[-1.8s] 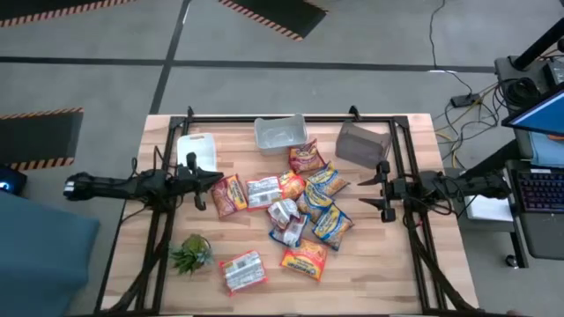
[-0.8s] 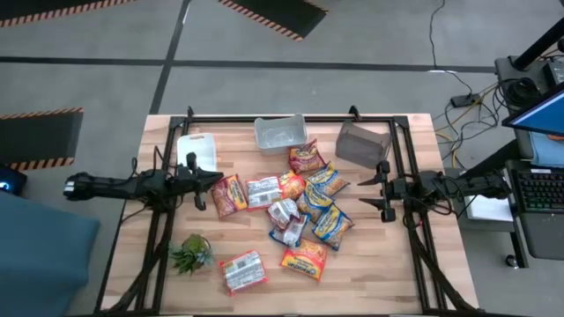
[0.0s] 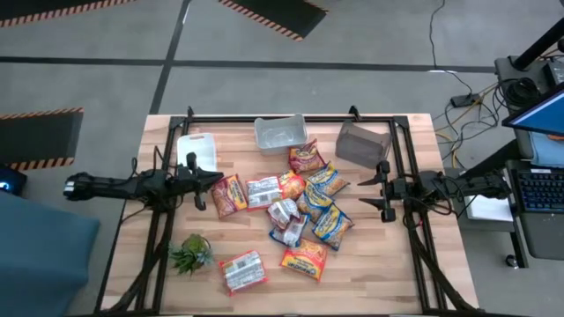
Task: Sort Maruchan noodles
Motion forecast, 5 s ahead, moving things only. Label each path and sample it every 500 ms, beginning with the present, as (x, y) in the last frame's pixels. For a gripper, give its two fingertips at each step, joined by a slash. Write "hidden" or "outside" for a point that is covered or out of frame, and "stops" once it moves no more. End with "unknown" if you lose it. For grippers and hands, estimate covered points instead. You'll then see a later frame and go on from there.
robot's left gripper: (223, 175)/(223, 175) (223, 175)/(223, 175) (223, 175)/(223, 175) (223, 175)/(223, 175) (222, 173)/(222, 174) (191, 168)/(190, 168) (219, 171)/(219, 172) (261, 183)/(261, 184) (277, 192)/(277, 193) (277, 186)/(277, 187) (264, 168)/(264, 168)
robot's right gripper: (357, 200)/(356, 188) (357, 200)/(356, 188) (357, 200)/(356, 188) (357, 200)/(356, 188) (357, 194)/(356, 185) (357, 186)/(355, 179) (349, 172)/(351, 166) (346, 170)/(351, 165) (337, 179)/(343, 174) (330, 183)/(335, 177) (325, 177)/(331, 172)

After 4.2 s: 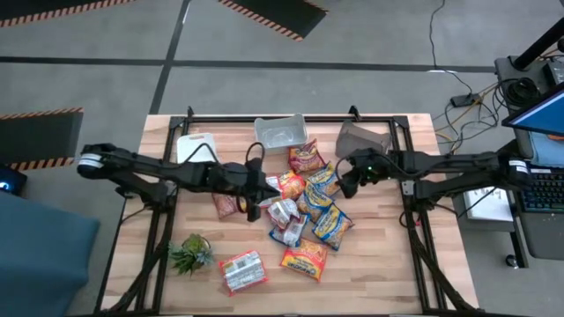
robot's left gripper: (279, 193)/(279, 193) (275, 183)/(275, 184) (257, 161)/(257, 161) (251, 168)/(251, 168) (249, 169)/(249, 169) (252, 163)/(252, 163) (246, 152)/(246, 153) (231, 146)/(231, 147) stops
robot's right gripper: (334, 183)/(340, 178) (327, 182)/(332, 176) (320, 183)/(326, 179) (311, 189)/(317, 182) (315, 200)/(321, 192) (312, 197)/(314, 195) (308, 169)/(308, 169) (314, 176)/(318, 173) (309, 199)/(318, 189) (308, 197)/(311, 194) (309, 188)/(309, 188)

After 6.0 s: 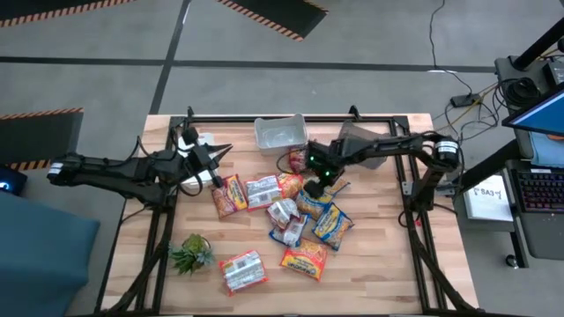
blue noodle packet: (314, 201) (307, 201) (294, 185) (292, 148) (294, 126) stops
orange noodle packet with white label: (264, 192) (262, 191) (262, 191) (262, 191) (262, 191) (262, 191) (262, 191) (260, 187) (252, 173) (214, 147) (204, 153)
maroon noodle packet with white label: (283, 213) (279, 214) (273, 215) stops
robot's left gripper: (231, 145)/(232, 145) (231, 144)/(232, 145) (231, 144)/(232, 144) (231, 141)/(231, 142) (231, 141)/(231, 142) (240, 155)/(241, 155) (258, 174)/(261, 184) (263, 178)/(267, 190) (266, 186)/(266, 186) (213, 138)/(213, 138) (193, 137)/(197, 140)
robot's right gripper: (308, 199)/(317, 190) (305, 203)/(307, 200) (296, 181)/(296, 180) (293, 118)/(293, 118) (291, 123)/(292, 122) (301, 128)/(308, 121) (309, 169)/(314, 157) (323, 178)/(327, 168) (324, 183)/(326, 173) stops

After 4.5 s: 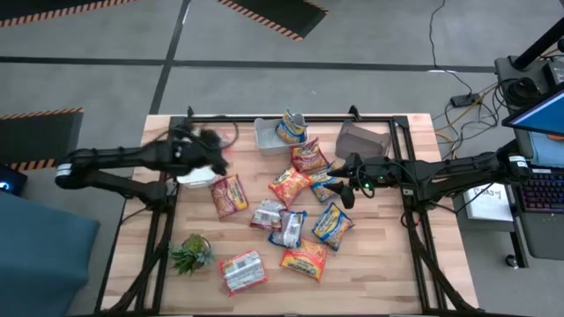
orange noodle packet with white label: (214, 147) (204, 153) (199, 152) stops
maroon noodle packet: (229, 195) (229, 195) (229, 195) (229, 199) (261, 175) (311, 141) (343, 134) (352, 138) stops
robot's left gripper: (213, 138)/(213, 138) (193, 137)/(197, 140) (230, 181)/(233, 190) (228, 195)/(230, 205) (257, 186)/(257, 187) (311, 130)/(311, 130) (344, 124)/(345, 125) (351, 126)/(354, 136) (334, 118)/(336, 133) (264, 126)/(269, 141) (231, 137)/(236, 150)
robot's right gripper: (324, 184)/(326, 174) (324, 185)/(326, 175) (324, 186)/(326, 175) (324, 191)/(326, 180) (328, 203)/(329, 192) (348, 234)/(342, 219) (361, 234)/(352, 219) (360, 234)/(352, 219) (353, 224)/(348, 210) (342, 180)/(349, 175) (337, 177)/(346, 174)

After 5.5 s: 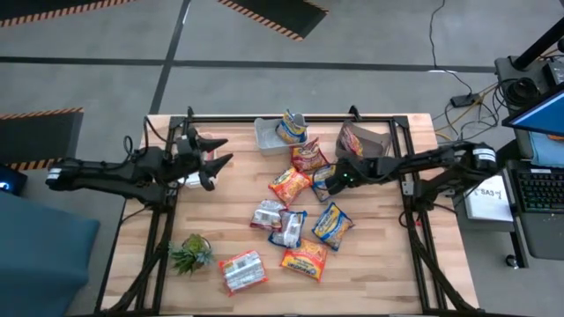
blue noodle packet: (327, 182) (317, 164) (307, 146) (289, 134) (285, 131) stops
orange noodle packet: (290, 185) (290, 185) (290, 185) (290, 185) (290, 185) (291, 184) (293, 182) (273, 171) (229, 159) (201, 154) (200, 155)
robot's left gripper: (228, 141)/(233, 153) (224, 135)/(232, 146) (225, 137)/(233, 147) (226, 137)/(234, 147) (244, 156)/(250, 165) (284, 180)/(289, 191) (292, 183)/(297, 190) (274, 171)/(274, 171) (199, 151)/(199, 151) (193, 163)/(197, 165) (221, 147)/(230, 154)
robot's right gripper: (330, 181)/(338, 178) (330, 175)/(330, 175) (319, 145)/(319, 145) (296, 121)/(299, 119) (305, 137)/(313, 129) (324, 162)/(329, 152) (332, 177)/(335, 167) (331, 184)/(333, 173) (330, 182)/(333, 171) (328, 176)/(332, 167) (314, 154)/(322, 147)

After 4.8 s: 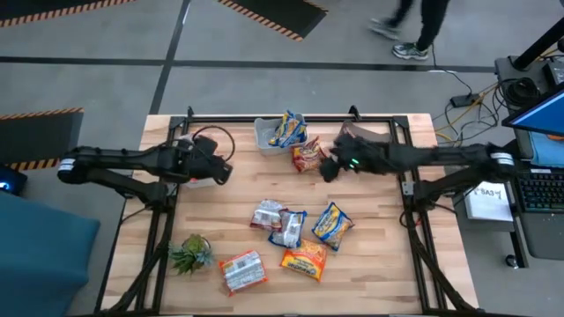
maroon noodle packet: (309, 156) (309, 156) (308, 156) (309, 157) (309, 158) (309, 158) (308, 156) (329, 151) (356, 147) (368, 146) (368, 147)
robot's left gripper: (213, 151)/(222, 156) (225, 150)/(232, 157) (233, 159)/(239, 165) (236, 161)/(241, 167) (245, 164)/(250, 170) stops
robot's right gripper: (320, 158)/(328, 151) (306, 159)/(314, 151) (307, 158)/(307, 158) (340, 141)/(340, 141) (321, 147)/(324, 145) (301, 164)/(310, 154) (304, 164)/(305, 162) (325, 154)/(325, 154) (365, 137)/(368, 135) (360, 132)/(367, 129) (358, 140)/(359, 139)

